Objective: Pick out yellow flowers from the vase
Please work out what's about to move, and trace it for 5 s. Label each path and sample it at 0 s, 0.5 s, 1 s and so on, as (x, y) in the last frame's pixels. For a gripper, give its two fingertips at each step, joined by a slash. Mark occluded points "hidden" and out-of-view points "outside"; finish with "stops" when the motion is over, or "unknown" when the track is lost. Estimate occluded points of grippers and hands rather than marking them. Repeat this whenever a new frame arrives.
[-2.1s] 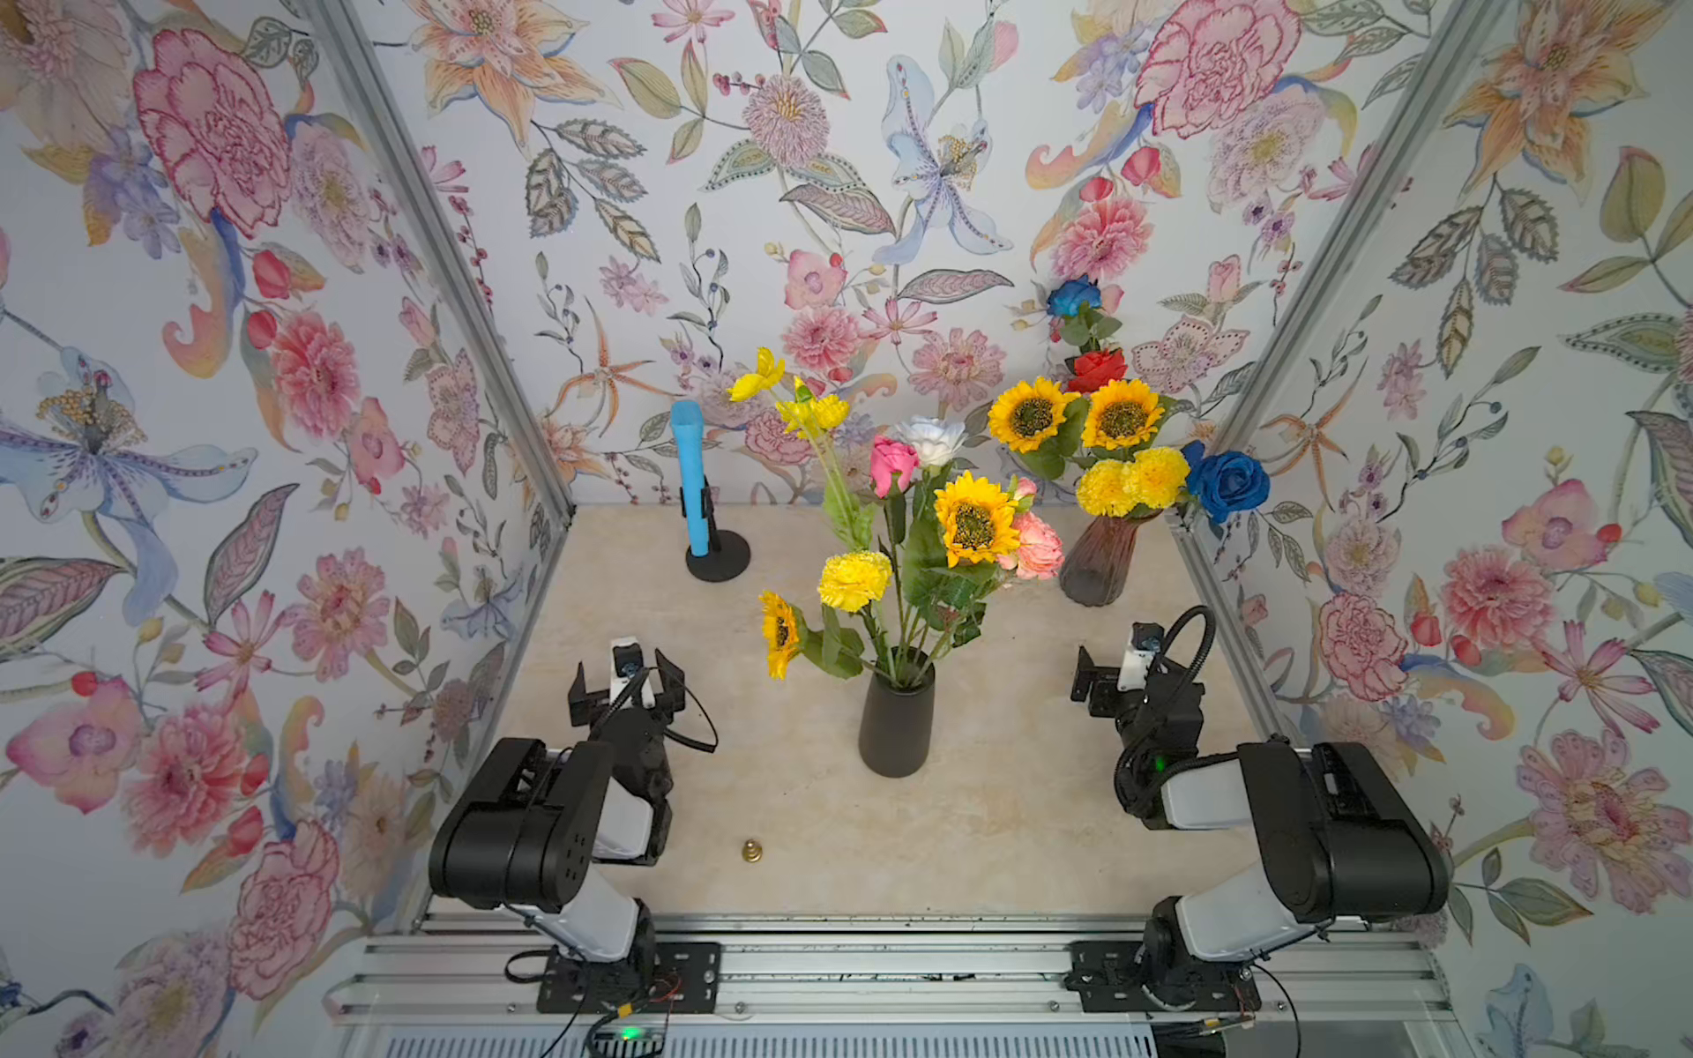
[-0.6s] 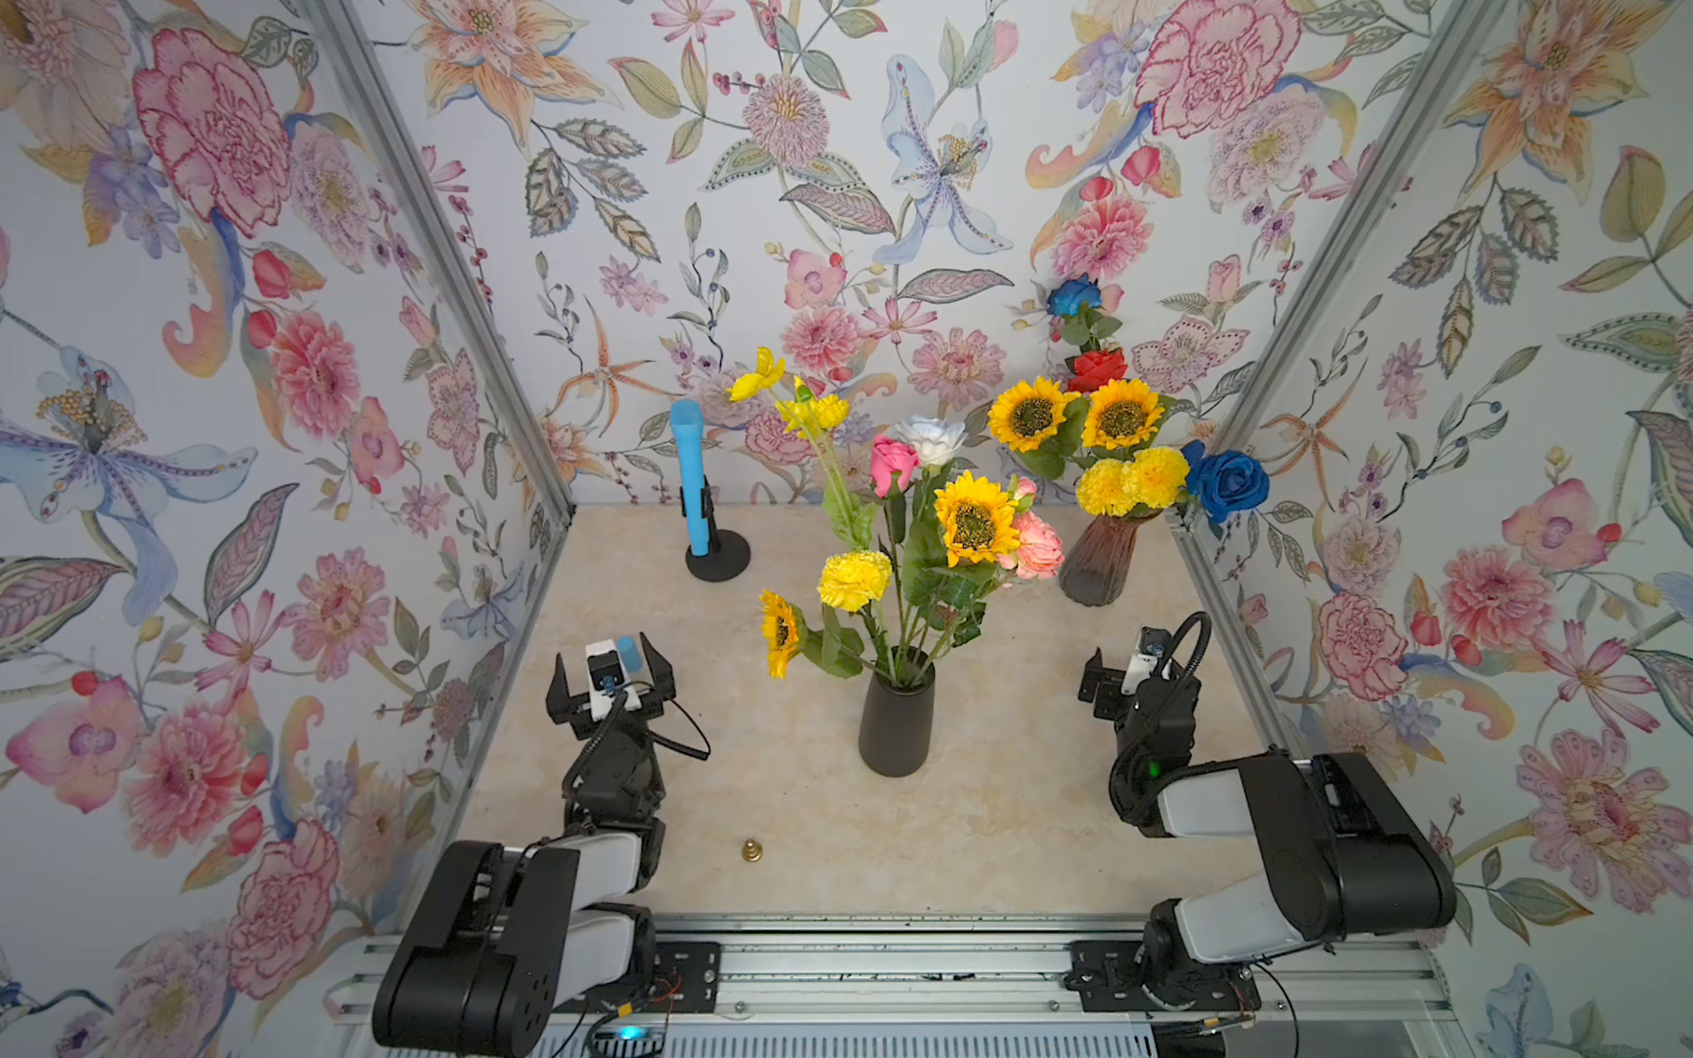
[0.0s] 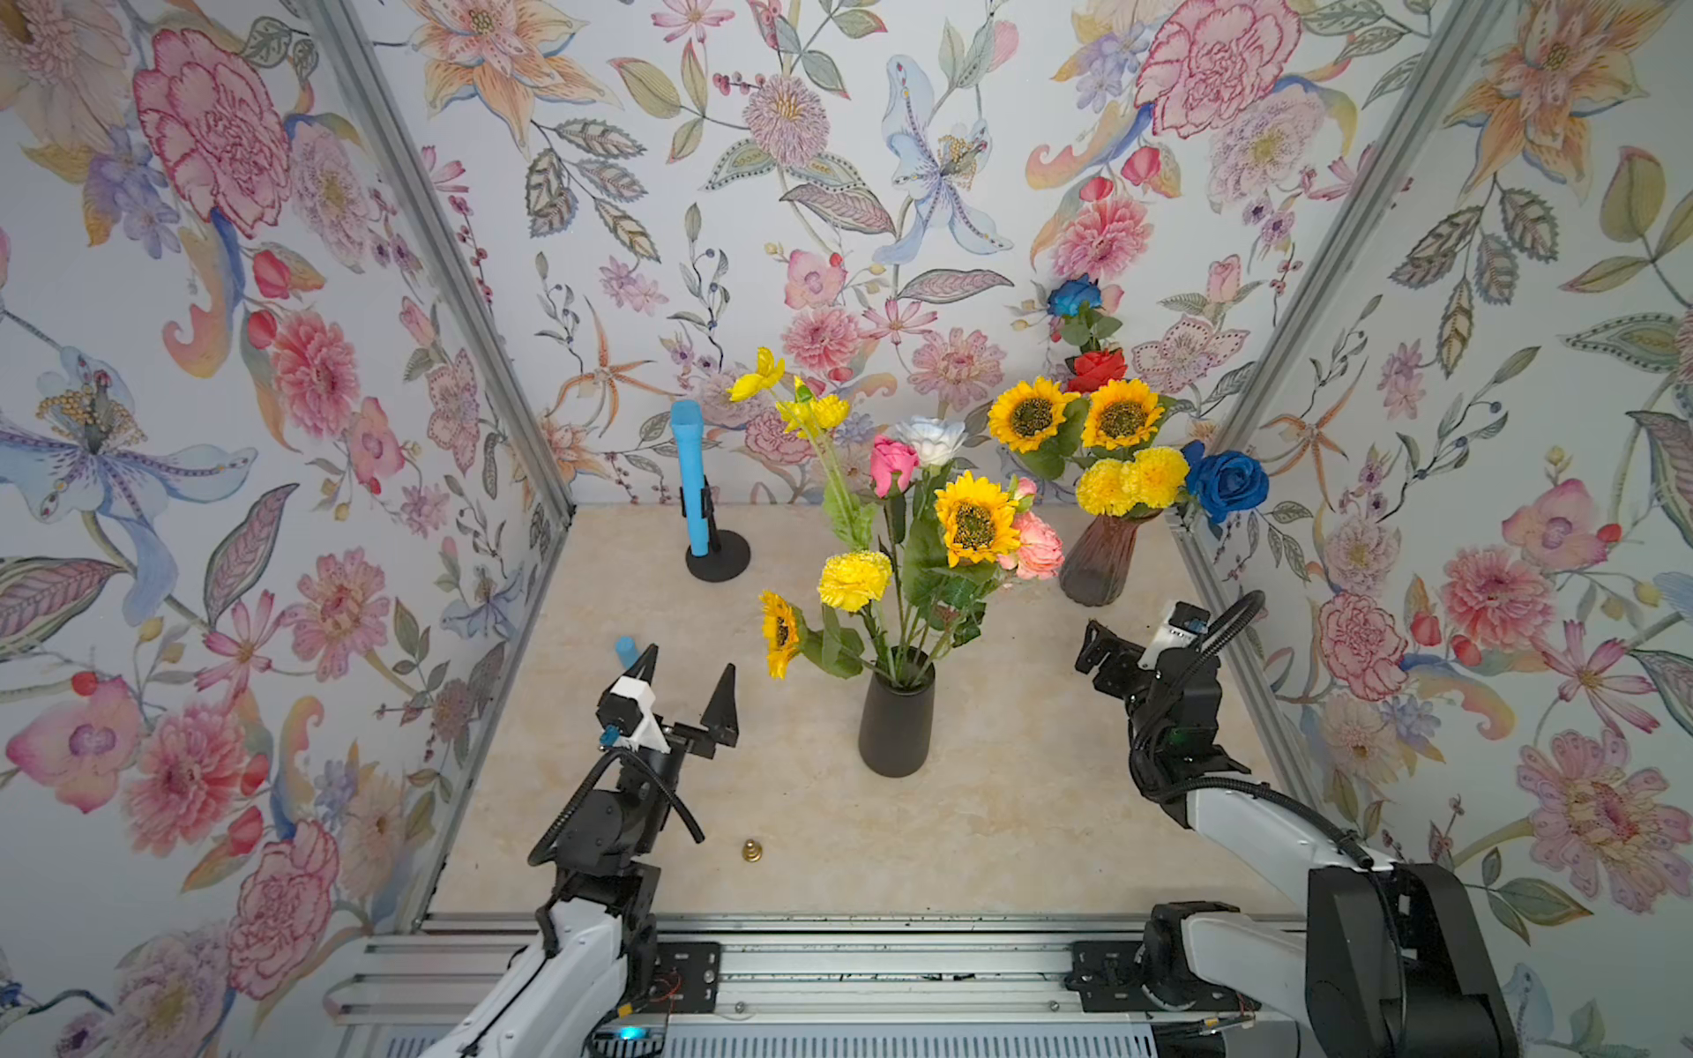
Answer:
yellow sunflower: (815, 643) (815, 643) (818, 639) (824, 632) (830, 619) (829, 618) (831, 616) (834, 614) (839, 606) (832, 585) (821, 566)
robot's left gripper: (660, 648)/(733, 667) (784, 668)/(836, 713) (801, 637)/(850, 673) (819, 627)/(852, 647) (823, 627)/(832, 634) (819, 623)/(838, 636) (835, 623)/(860, 639) (855, 624)/(860, 627) (855, 609)/(859, 611) (846, 575)/(850, 578) (831, 561)/(835, 563)
robot's right gripper: (1091, 625)/(1152, 648) (1063, 632)/(1123, 649) (1062, 630)/(1123, 647) (1058, 630)/(1119, 646) (1039, 632)/(1103, 642) stops

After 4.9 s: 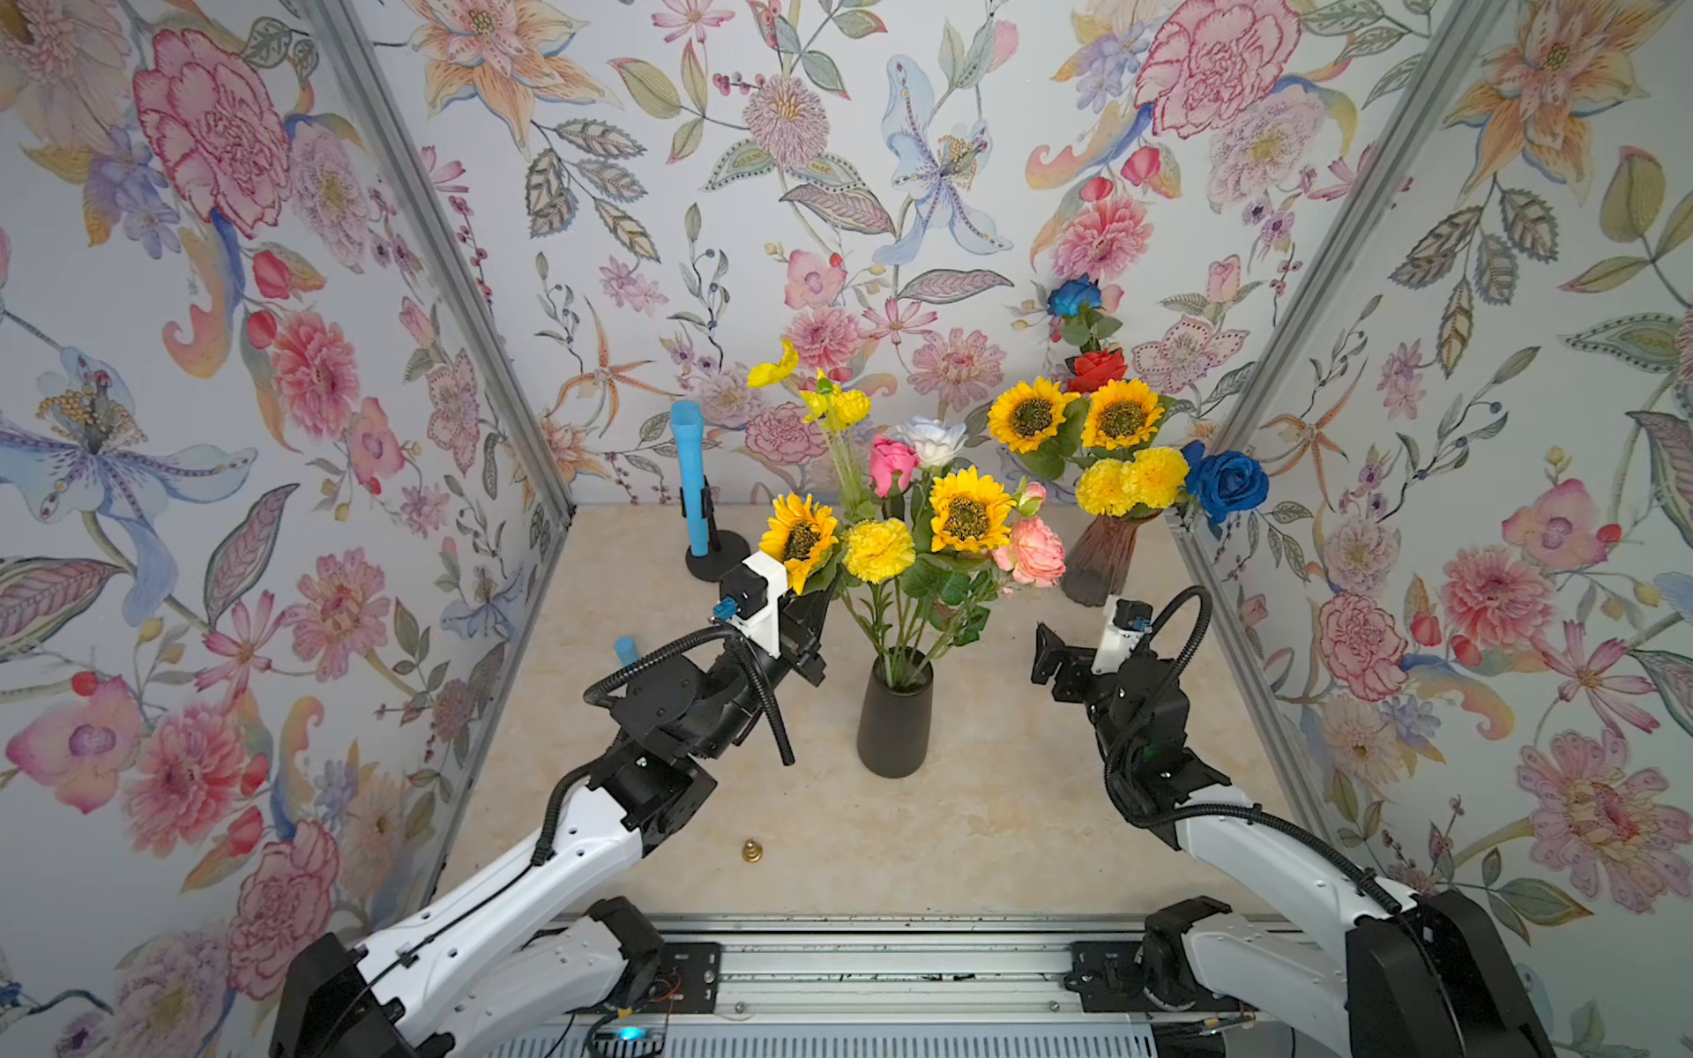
yellow sunflower: (823, 569) (816, 560) (821, 556) (815, 549) (805, 540) (742, 552) (753, 600) (786, 620) (815, 565) (847, 543) (868, 545)
robot's left gripper: (836, 565)/(840, 567) (822, 558)/(826, 561) (833, 564)/(838, 567) (829, 562)/(833, 565) (823, 556)/(827, 558) (760, 565)/(764, 566) (758, 607)/(762, 608) (787, 618)/(791, 619) (817, 554)/(820, 554) (853, 520)/(856, 520) (870, 515)/(872, 515)
robot's right gripper: (1040, 628)/(1107, 634) (1042, 625)/(1109, 632) (1042, 625)/(1109, 632) (1042, 625)/(1109, 632) (1042, 626)/(1109, 632) (1042, 624)/(1109, 631) (1042, 625)/(1109, 632) (1042, 625)/(1109, 632) (1033, 627)/(1099, 631) (997, 622)/(1052, 618) (960, 612)/(994, 601)

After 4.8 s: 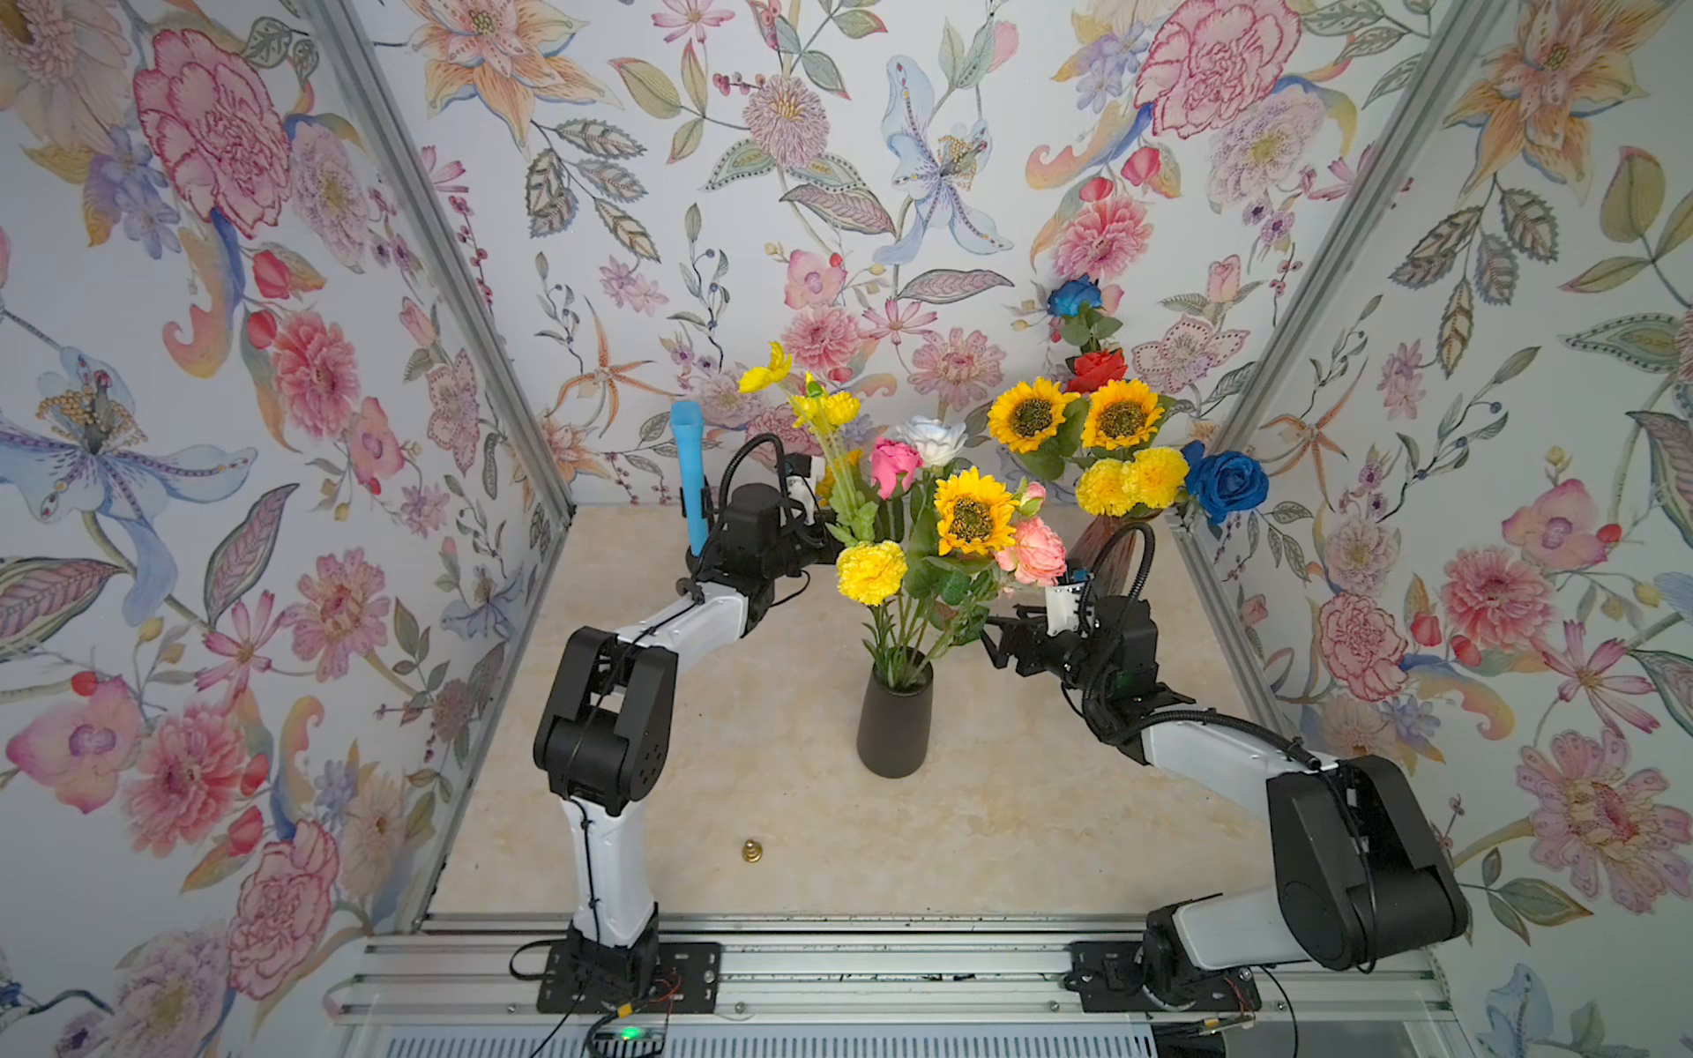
yellow sunflower: (862, 542) (876, 549) (891, 555) (892, 557) (894, 561) hidden (971, 619) stops
robot's left gripper: (867, 517)/(868, 517) (878, 520)/(879, 520) (900, 528)/(901, 527) (904, 531)/(906, 531) (890, 542)/(917, 538) (833, 537)/(873, 535) (785, 587)/(837, 586) (760, 610)/(817, 615) (763, 624)/(823, 641) (816, 634)/(870, 671) (839, 610)/(885, 647)
robot's right gripper: (973, 620)/(1015, 611) (944, 623)/(972, 612) (927, 621)/(948, 612) (920, 622)/(926, 619) (924, 628)/(926, 628) (965, 640)/(968, 640) (987, 679)/(990, 678) (980, 687)/(1002, 681) (972, 676)/(1032, 663) (1001, 667)/(1064, 666) (1003, 661)/(1065, 663)

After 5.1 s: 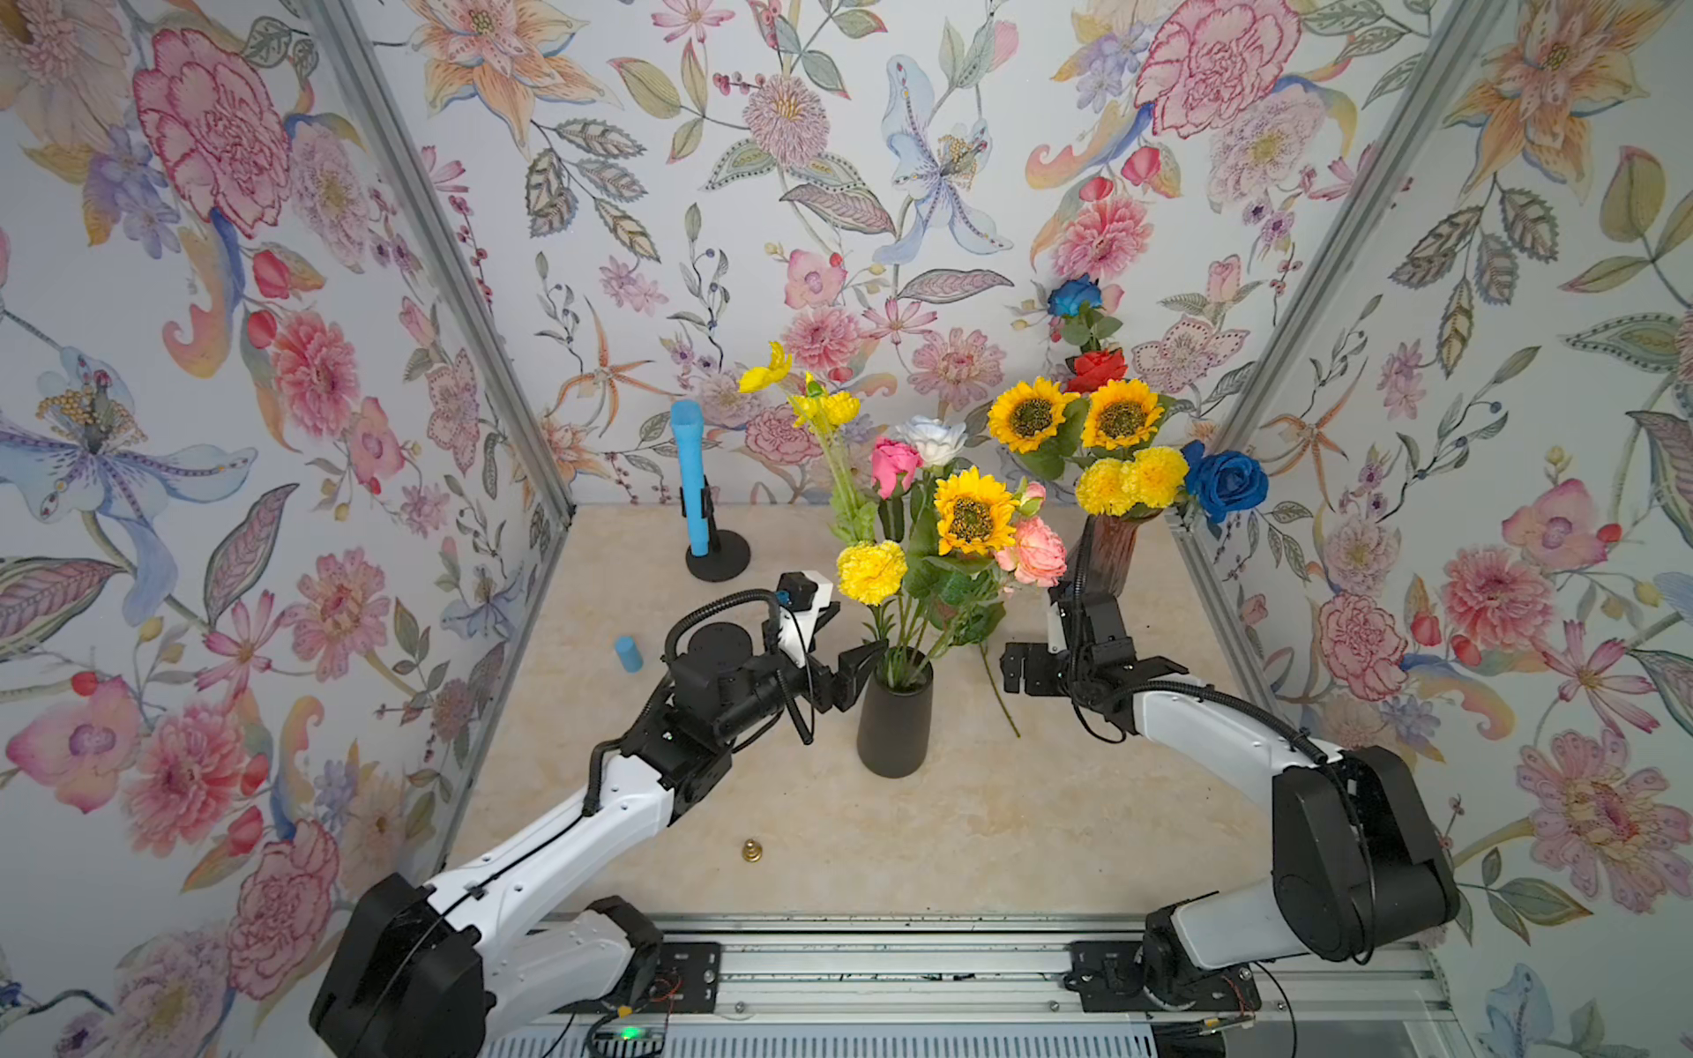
yellow carnation: (881, 608) (881, 608) (879, 607) (877, 606) (857, 585) (814, 551) (762, 523) (727, 494) (735, 500) (786, 524) (844, 527)
robot's left gripper: (842, 608)/(888, 644) (860, 603)/(888, 625) (874, 615)/(881, 620) (874, 621)/(877, 622) (863, 602)/(865, 604) (785, 541)/(788, 542) (736, 519)/(739, 520) (723, 492)/(726, 493) (715, 481)/(718, 481) (782, 519)/(784, 519) (845, 522)/(847, 522)
robot's right gripper: (1003, 662)/(1065, 664) (1006, 659)/(1067, 662) (1005, 658)/(1066, 661) (1004, 656)/(1066, 659) (1005, 655)/(1066, 658) (1004, 654)/(1065, 657) (1004, 654)/(1065, 657) (1004, 655)/(1065, 658) (1003, 655)/(1062, 659) (979, 638)/(1029, 634) (958, 638)/(995, 629)

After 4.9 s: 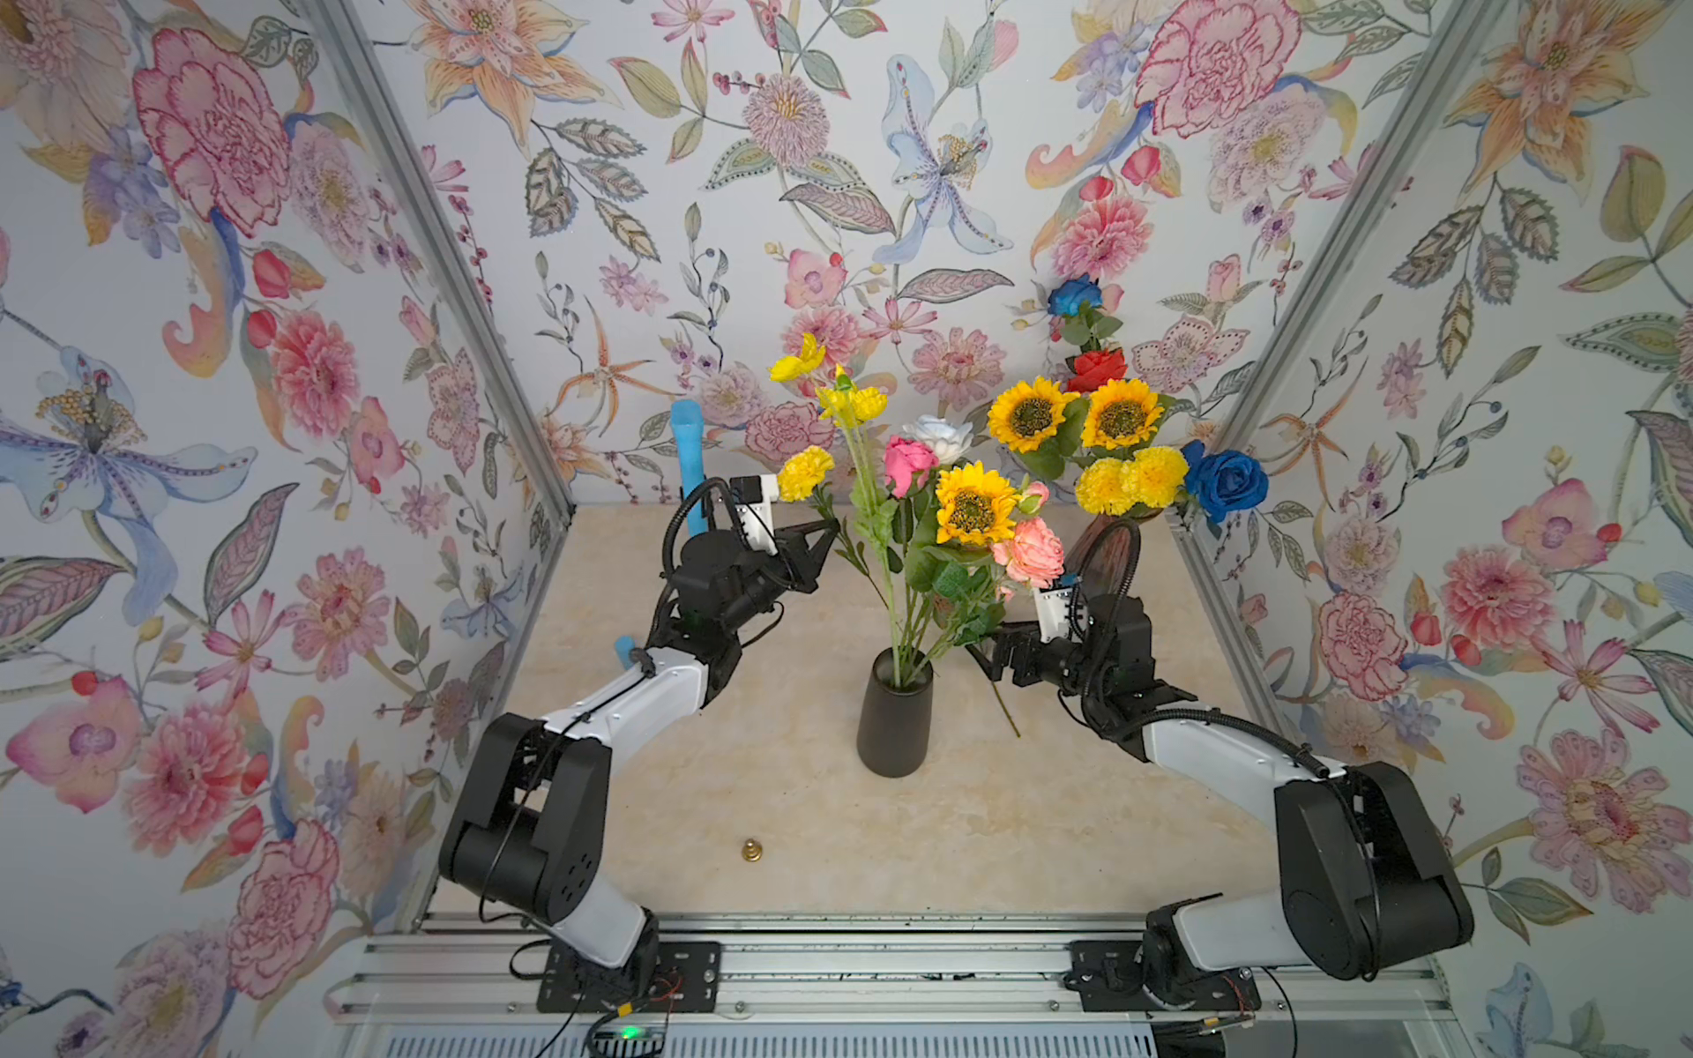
yellow carnation: (839, 526) (867, 528) (888, 524) (907, 528) (950, 563) (998, 599) (1008, 609) stops
robot's left gripper: (837, 524)/(838, 524) (870, 518)/(872, 518) (883, 524)/(884, 524) (869, 527)/(903, 531) (818, 523)/(862, 530) (789, 558)/(839, 573) (809, 569)/(860, 598) (825, 574)/(874, 614) (848, 580)/(890, 621) (867, 579)/(903, 615) (886, 581)/(902, 598)
robot's right gripper: (962, 637)/(1001, 629) (943, 642)/(972, 633) (938, 635)/(946, 633) (943, 638)/(944, 638) (981, 664)/(982, 664) (998, 687)/(1000, 687) (990, 693)/(1003, 691) (971, 689)/(1023, 680) (987, 673)/(1049, 667) (999, 663)/(1061, 662) (1001, 664)/(1063, 664)

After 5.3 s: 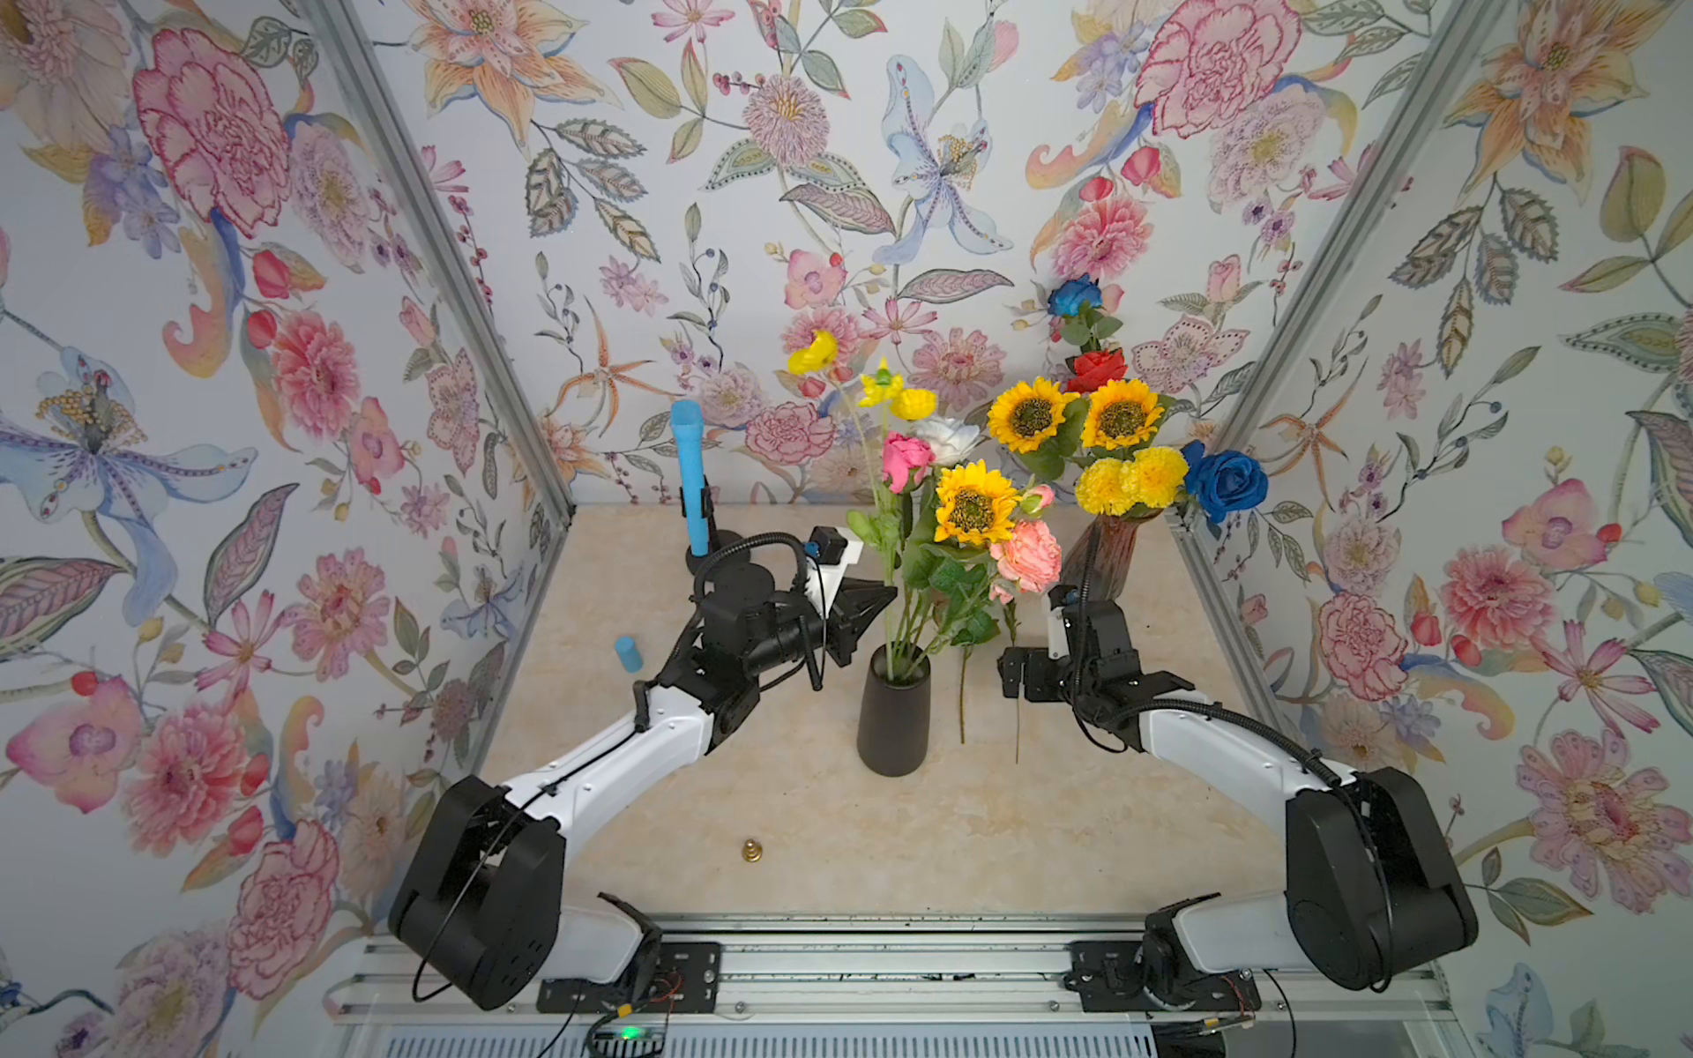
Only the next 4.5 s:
long-stemmed yellow poppy sprig: (873, 476) (881, 479) (871, 457) (834, 385) (746, 295) (656, 279) (726, 372) (809, 401) (851, 418) (880, 431)
robot's left gripper: (893, 589)/(897, 593) (890, 591)/(893, 594) (885, 584)/(888, 588) (875, 528)/(879, 532) (809, 423)/(814, 426) (734, 400)/(738, 401) (796, 461)/(799, 462) (862, 489)/(865, 489) (898, 498)/(900, 498) (929, 509)/(931, 509)
robot's right gripper: (1000, 664)/(1062, 664) (999, 664)/(1060, 664) (999, 663)/(1060, 663) (998, 665)/(1060, 665) (999, 665)/(1060, 665) (999, 664)/(1059, 664) (988, 658)/(1044, 655) (982, 652)/(1034, 644) (968, 650)/(1016, 638) (955, 658)/(995, 648)

